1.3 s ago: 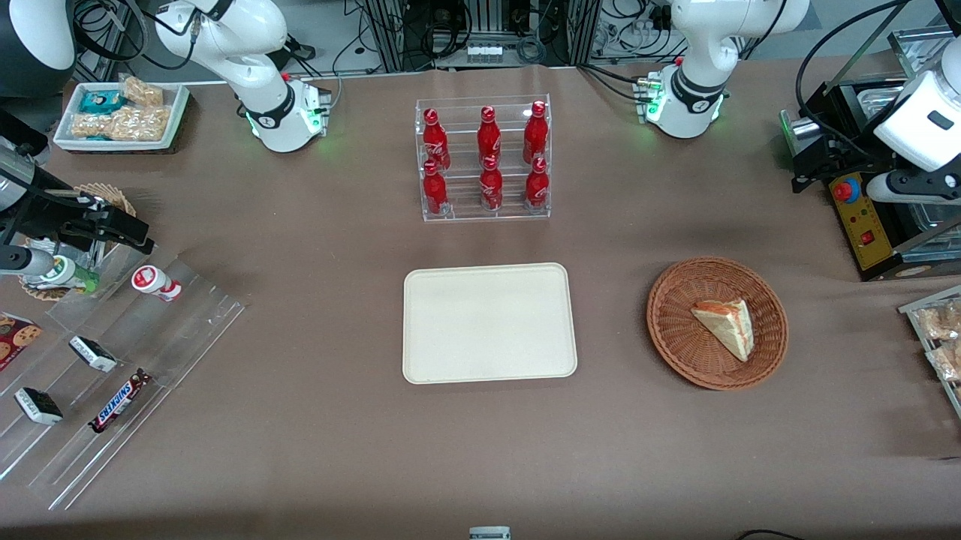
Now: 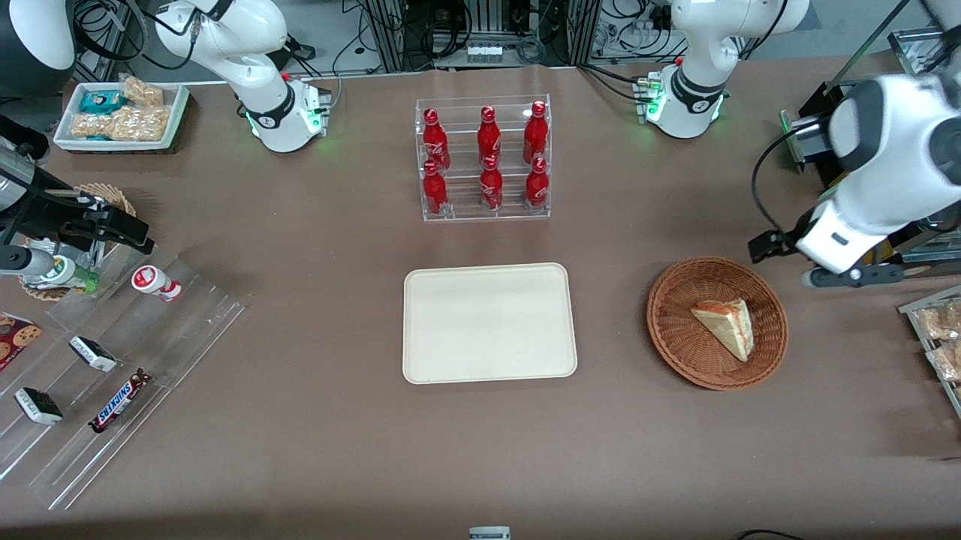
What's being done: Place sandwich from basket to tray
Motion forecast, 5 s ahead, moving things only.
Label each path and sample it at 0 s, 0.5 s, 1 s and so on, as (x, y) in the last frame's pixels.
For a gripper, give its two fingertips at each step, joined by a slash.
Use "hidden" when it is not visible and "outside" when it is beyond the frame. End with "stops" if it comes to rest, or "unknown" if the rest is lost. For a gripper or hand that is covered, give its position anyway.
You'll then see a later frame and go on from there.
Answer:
triangular sandwich: (727, 326) (727, 326) (727, 326) (727, 326) (730, 328) (674, 326) (559, 326) (494, 321) stops
gripper: (756, 258)/(806, 254) (730, 290)/(768, 274) (734, 319)/(758, 289) (725, 332)/(746, 302) (730, 324)/(736, 315) (679, 321)/(684, 316) (552, 306)/(559, 304) (495, 302)/(502, 301) (487, 308)/(503, 305) (482, 291)/(529, 282) (574, 289)/(625, 274)

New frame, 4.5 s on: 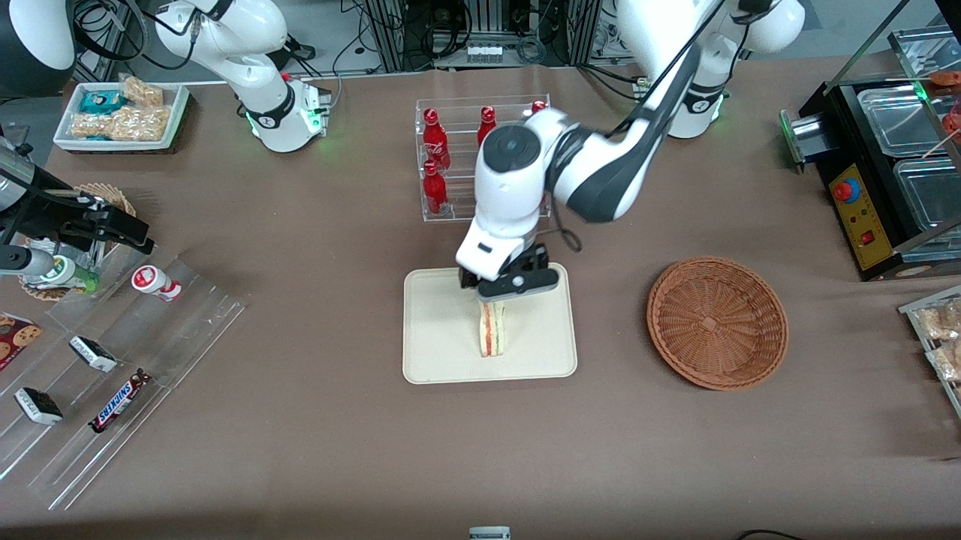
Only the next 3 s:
gripper: (480, 293)/(526, 284) (570, 288)/(620, 273) (684, 291)/(737, 276) (785, 255)/(844, 248) (821, 212)/(889, 216) (811, 208)/(876, 213) unknown

